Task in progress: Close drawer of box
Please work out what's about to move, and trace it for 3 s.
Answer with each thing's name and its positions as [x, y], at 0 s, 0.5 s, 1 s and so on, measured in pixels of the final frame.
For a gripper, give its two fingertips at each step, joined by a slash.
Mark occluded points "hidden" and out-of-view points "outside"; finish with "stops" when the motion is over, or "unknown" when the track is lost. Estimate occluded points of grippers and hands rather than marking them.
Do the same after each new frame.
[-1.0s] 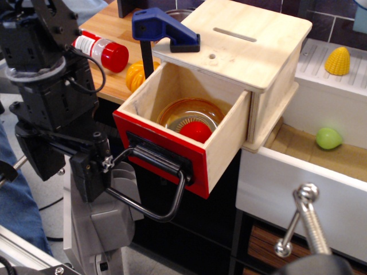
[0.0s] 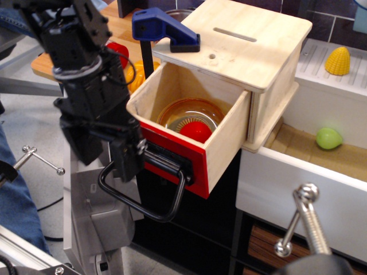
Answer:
wooden drawer with red front and black handle: [185, 128] [185, 128] [193, 117] [213, 94] [224, 80] stops
black robot gripper: [87, 164]/[127, 180] [106, 146]/[147, 161] [119, 127]/[160, 140] [140, 94]/[181, 105] [153, 83]/[192, 95] stops

